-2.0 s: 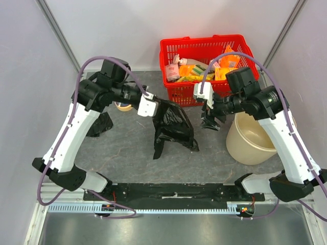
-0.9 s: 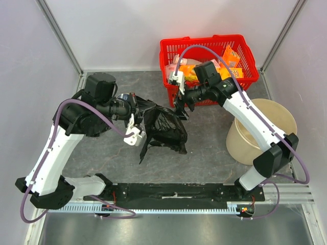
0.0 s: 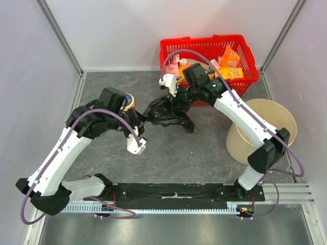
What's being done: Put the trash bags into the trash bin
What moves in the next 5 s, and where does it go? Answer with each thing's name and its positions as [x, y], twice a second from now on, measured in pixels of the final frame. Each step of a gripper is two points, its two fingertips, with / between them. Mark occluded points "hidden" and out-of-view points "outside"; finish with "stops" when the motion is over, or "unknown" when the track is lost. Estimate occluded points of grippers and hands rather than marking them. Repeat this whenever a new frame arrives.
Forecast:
large black trash bag: [168, 113] [175, 116] [166, 123] [157, 130] [159, 129] [168, 125] [171, 116] [171, 105] [171, 95] [173, 89] [175, 83]
robot's left gripper: [148, 120]/[148, 120] [141, 128]/[141, 128] [141, 127]/[141, 127] [147, 118]/[147, 118] [153, 112]/[153, 112] [146, 124]/[146, 124] [148, 119]/[147, 120] [157, 99]/[161, 122] [148, 82]/[162, 97] [145, 76]/[161, 85] [141, 73]/[158, 81]
robot's right gripper: [172, 108]/[172, 108] [181, 101]/[181, 100] [181, 108]/[181, 108] [172, 118]/[175, 107] [160, 122]/[162, 114] [169, 111]/[169, 111] [178, 101]/[178, 101] [179, 86]/[179, 86] [176, 77]/[176, 77] [180, 69]/[180, 69] [184, 64]/[184, 64]

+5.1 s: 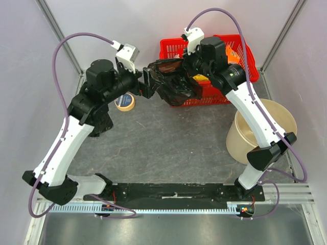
large black trash bag: [175, 82] [173, 84] [172, 86] [168, 90] [160, 94] [153, 98] [149, 102] [148, 104] [143, 104] [136, 90] [138, 77]
beige trash bin: [260, 132] [260, 132] [260, 132] [260, 132] [260, 132] [260, 132] [260, 132] [258, 128] [248, 121] [217, 122] [183, 125]
robot's left gripper: [143, 74]/[161, 82] [165, 79]/[169, 81] [157, 75]/[157, 75] [148, 74]/[148, 74] [138, 72]/[138, 72] [136, 69]/[136, 69] [138, 71]/[138, 71] [138, 78]/[138, 78] [133, 78]/[133, 78] [124, 56]/[124, 56] [116, 45]/[116, 45]
robot's right gripper: [184, 64]/[184, 64] [183, 64]/[183, 64] [194, 65]/[194, 65] [195, 73]/[195, 73] [199, 95]/[209, 82] [214, 125]/[225, 109] [230, 131]/[243, 117] [233, 135]/[241, 126] [230, 133]/[230, 132] [207, 137]/[207, 137] [177, 145]/[177, 145]

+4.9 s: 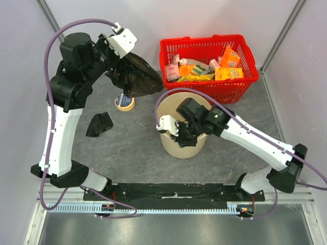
large black trash bag: [135, 76] [150, 82] [164, 89] [178, 95] [172, 99] [165, 104] [164, 106] [167, 106] [170, 105] [171, 123] [176, 141]
beige trash bin: [183, 125] [181, 125] [179, 125] stops
robot's left gripper: [116, 45]/[116, 45] [120, 38]/[120, 38] [131, 41]/[131, 41] [155, 66]/[155, 66] [149, 66]/[149, 66] [153, 72]/[153, 72] [159, 73]/[159, 73] [162, 74]/[162, 74] [156, 80]/[156, 80] [150, 101]/[150, 101] [152, 118]/[152, 118]
robot's right gripper: [180, 145]/[180, 145] [171, 143]/[171, 128] [197, 112]/[205, 94] [219, 111]/[231, 94] [216, 131]/[221, 113] [214, 128]/[218, 107] [192, 122]/[195, 101] [181, 117]/[184, 100] [188, 100]/[188, 100] [195, 109]/[195, 109] [197, 121]/[197, 121]

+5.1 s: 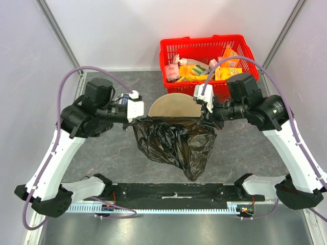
large black trash bag: [176, 142] [177, 134] [182, 136] [184, 135] [185, 134] [185, 133] [187, 134] [188, 134] [187, 131] [183, 126] [180, 120]
robot's left gripper: [152, 119]/[152, 119] [151, 117]/[151, 117] [144, 113]/[146, 127] [149, 121]/[149, 142] [153, 128]/[150, 150] [151, 135]/[148, 147] [147, 139]/[147, 139] [143, 133]/[143, 133] [142, 121]/[142, 121] [139, 110]/[139, 110] [137, 102]/[137, 102]
robot's right gripper: [198, 121]/[198, 121] [200, 116]/[200, 116] [206, 117]/[206, 117] [207, 119]/[207, 119] [204, 116]/[204, 116] [203, 117]/[203, 117] [207, 115]/[207, 115] [215, 111]/[215, 111] [217, 111]/[217, 111] [215, 107]/[215, 107] [212, 100]/[212, 100]

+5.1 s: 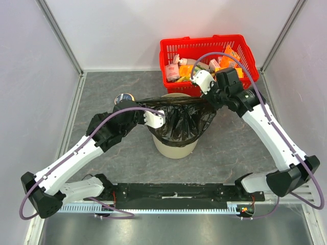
large black trash bag: [179, 119] [178, 118] [176, 118] [175, 118] [173, 117] [172, 119] [170, 123] [170, 125] [171, 127] stops
beige trash bin: [176, 126] [176, 126] [176, 126] [175, 126] [172, 125] [171, 127] [169, 130] [169, 132] [170, 134] stops
robot's left gripper: [137, 102]/[137, 102] [137, 102]/[137, 102] [138, 102]/[138, 102] [137, 101]/[137, 101] [135, 92]/[135, 92] [135, 99]/[135, 99] [134, 108]/[134, 108] [135, 118]/[136, 119] [133, 130]/[133, 132] [129, 123]/[133, 141] [131, 116]/[137, 135]
robot's right gripper: [211, 99]/[211, 99] [208, 100]/[208, 100] [203, 104]/[203, 104] [201, 106]/[201, 106] [201, 105]/[201, 105] [200, 108]/[200, 108] [199, 111]/[199, 111] [200, 117]/[200, 117] [203, 123]/[203, 122] [204, 126]/[207, 121] [205, 128]/[211, 118]

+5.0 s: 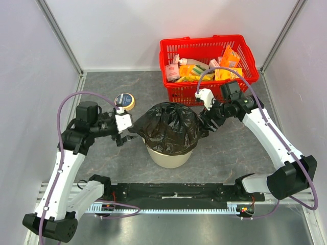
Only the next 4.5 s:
robot's left gripper: [132, 116]/[137, 135] [140, 129]/[141, 134] [141, 137]/[141, 137] [137, 137]/[137, 137] [135, 142]/[135, 142] [134, 149]/[134, 149] [134, 156]/[134, 156] [135, 162]/[135, 162] [137, 160]/[137, 160] [136, 137]/[137, 157]
robot's right gripper: [205, 128]/[211, 118] [209, 129]/[216, 117] [211, 130]/[218, 117] [208, 146]/[212, 131] [203, 142]/[207, 128] [199, 142]/[201, 130] [198, 137]/[198, 137] [201, 138]/[201, 138] [204, 142]/[205, 139] [204, 136]/[209, 120]

